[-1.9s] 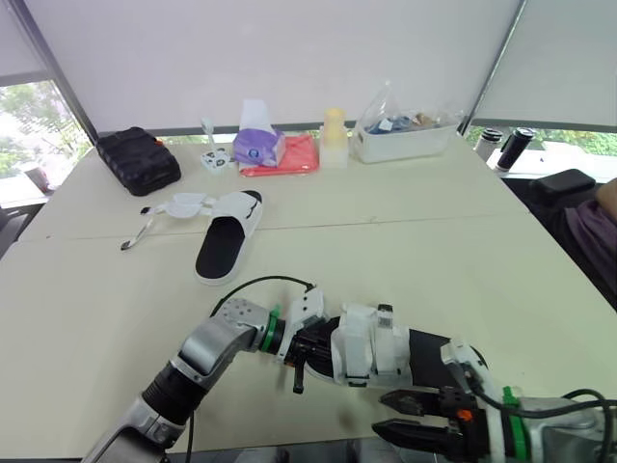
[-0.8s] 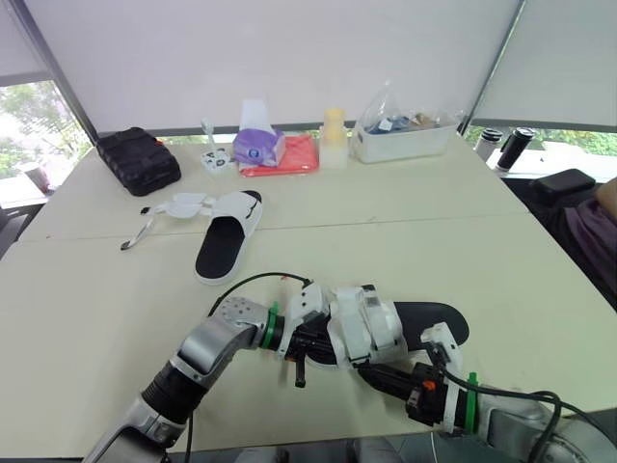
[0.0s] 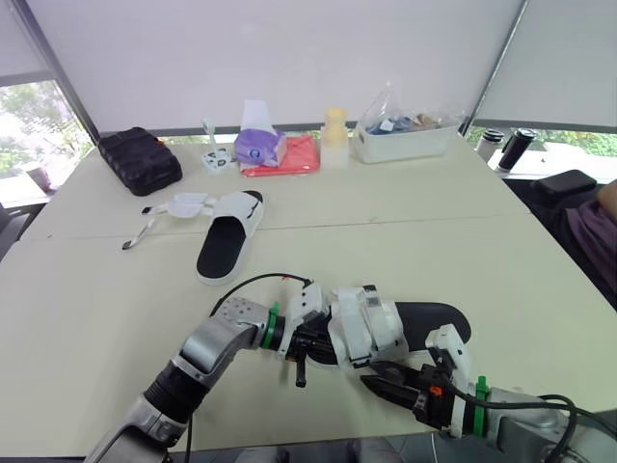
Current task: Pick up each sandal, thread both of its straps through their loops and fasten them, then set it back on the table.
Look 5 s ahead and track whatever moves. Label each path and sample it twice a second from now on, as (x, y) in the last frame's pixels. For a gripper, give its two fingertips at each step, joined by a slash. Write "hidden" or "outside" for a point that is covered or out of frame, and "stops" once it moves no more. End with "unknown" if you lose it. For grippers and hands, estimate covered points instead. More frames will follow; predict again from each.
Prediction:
white and black sandal: (384, 329) (383, 328) (383, 328) (384, 328) (380, 323) (379, 321) (383, 325) (386, 329) (381, 322) stops
right gripper: (368, 365)/(360, 377) (361, 362)/(351, 373) (363, 379)/(358, 385) (366, 387)/(364, 391) (368, 367)/(357, 379) (367, 358)/(351, 374) (361, 372)/(352, 381) (356, 384)/(354, 387) (356, 367)/(354, 370) (357, 350)/(355, 354) (359, 365)/(357, 369)

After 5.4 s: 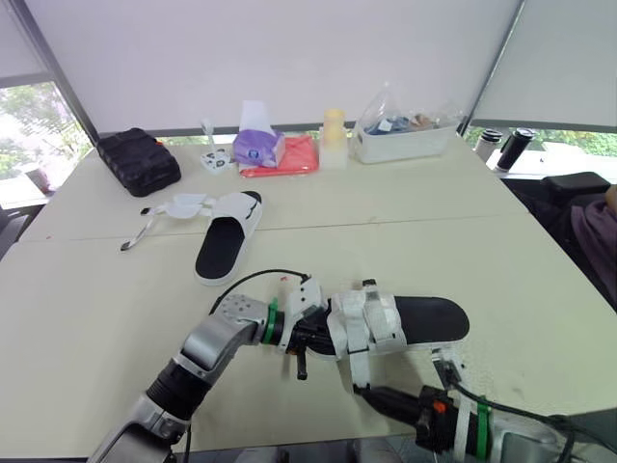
right gripper: (362, 389)/(360, 393) (362, 373)/(360, 377) (358, 340)/(356, 343) (353, 289)/(352, 292) (428, 269)/(414, 296) (401, 329)/(402, 363) (393, 352)/(391, 379) (380, 362)/(377, 387) (360, 375)/(358, 387) (350, 355)/(349, 358) (345, 323)/(341, 334)

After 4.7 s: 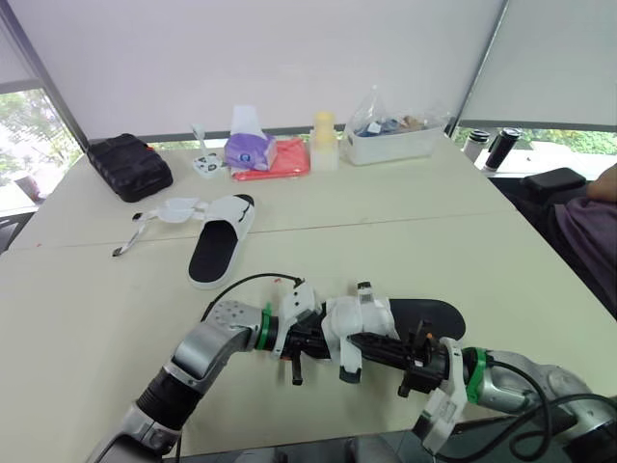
white and black sandal: (380, 328) (379, 325) (378, 322) (382, 323) (384, 323) (380, 320) (381, 318) (384, 320) (379, 319) (375, 319) (387, 301)
left gripper: (351, 340)/(351, 346) (352, 338)/(352, 344) (354, 336)/(354, 342) (356, 336)/(356, 341) (357, 336)/(357, 341) (356, 334)/(356, 340) (357, 332)/(357, 338) (358, 333)/(358, 338) (327, 317)/(327, 321) (302, 312)/(301, 316) (301, 310)/(300, 314)
right gripper: (348, 336)/(347, 340) (343, 314)/(337, 331) (338, 293)/(327, 322) (344, 271)/(329, 296) (331, 281)/(327, 289) (334, 274)/(333, 278) (335, 285)/(334, 288) (376, 234)/(355, 249) (391, 272)/(382, 289) (382, 315)/(384, 320) (369, 290)/(372, 294)

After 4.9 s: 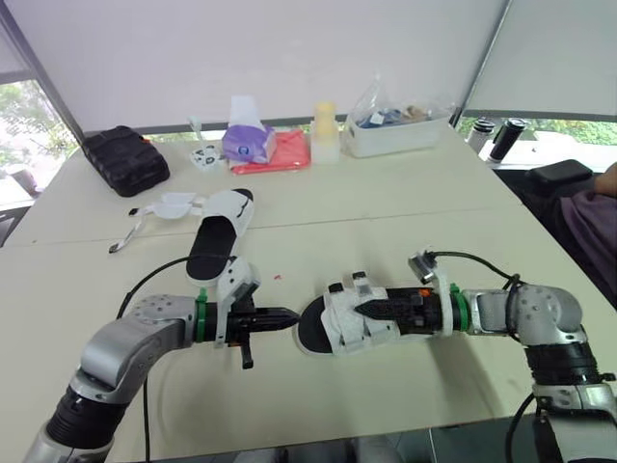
white and black sandal: (373, 316) (441, 242) (457, 228) (458, 242) (467, 247) (472, 250) (473, 250) (468, 247) stops
white and black sandal: (214, 231) (215, 230) (204, 234) (199, 235) (207, 233) (216, 231) (220, 230) (233, 237) (276, 275) (275, 300) (275, 300)
left gripper: (300, 315)/(299, 319) (306, 289)/(305, 292) (313, 278)/(312, 281) (305, 271)/(304, 274) (246, 235)/(240, 239) (185, 191)/(173, 198) (218, 184)/(213, 193) (248, 204)/(246, 210) (300, 255)/(298, 261) (295, 300)/(292, 303) (294, 287)/(287, 292)
right gripper: (354, 308)/(358, 312) (428, 217)/(428, 222) (446, 194)/(444, 199) (437, 219)/(434, 225) (407, 229)/(391, 243) (368, 228)/(335, 252) (370, 226)/(336, 247) (393, 222)/(357, 241) (434, 214)/(394, 232) (427, 221)/(388, 241) (415, 229)/(379, 251)

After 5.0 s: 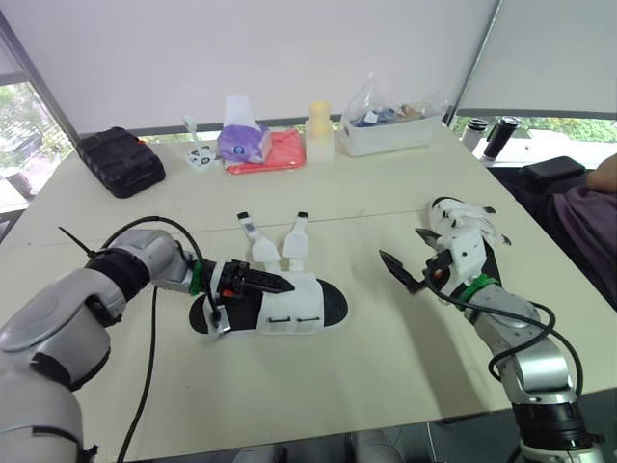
left gripper: (294, 287)/(287, 292) (251, 257)/(253, 294) (233, 242)/(252, 271) (241, 239)/(242, 242) (209, 209)/(210, 213) (226, 233)/(227, 236) (240, 241)/(241, 244) (252, 234)/(253, 236) (263, 226)/(264, 229) (258, 223)/(260, 227) (271, 205)/(272, 208)
right gripper: (415, 229)/(379, 251) (391, 238)/(362, 262) (380, 236)/(357, 258) (366, 251)/(349, 274) (350, 281)/(343, 298) (337, 295)/(335, 303) (325, 304)/(325, 307) (313, 306)/(313, 310) (302, 309)/(302, 313) stops

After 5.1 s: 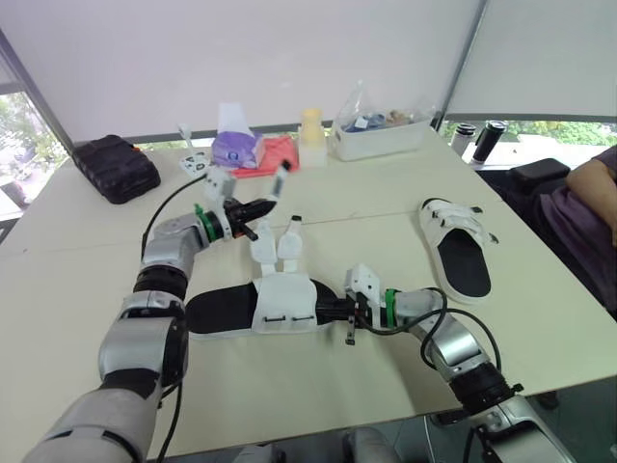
white and black sandal: (456, 246) (459, 248) (462, 249) (462, 250) (449, 247) (451, 248) (451, 248) (444, 246) (439, 244) (444, 250) (444, 250)
white and black sandal: (266, 299) (269, 300) (271, 302) (270, 303) (261, 305) (262, 307) (262, 307) (258, 307) (254, 309) (262, 310) (262, 311)
left gripper: (275, 201)/(276, 204) (272, 230)/(272, 232) (269, 258)/(269, 261) (241, 243)/(242, 258) (226, 245)/(230, 261) (234, 261)/(238, 275) (189, 204)/(195, 211) (164, 196)/(171, 200) (228, 234)/(228, 241) (224, 317)/(231, 332) (240, 325)/(244, 334)
right gripper: (299, 308)/(299, 312) (302, 303)/(302, 307) (304, 299)/(304, 303) (305, 295)/(305, 299) (299, 294)/(299, 298) (303, 293)/(303, 297) (301, 292)/(301, 296) (295, 292)/(295, 296) stops

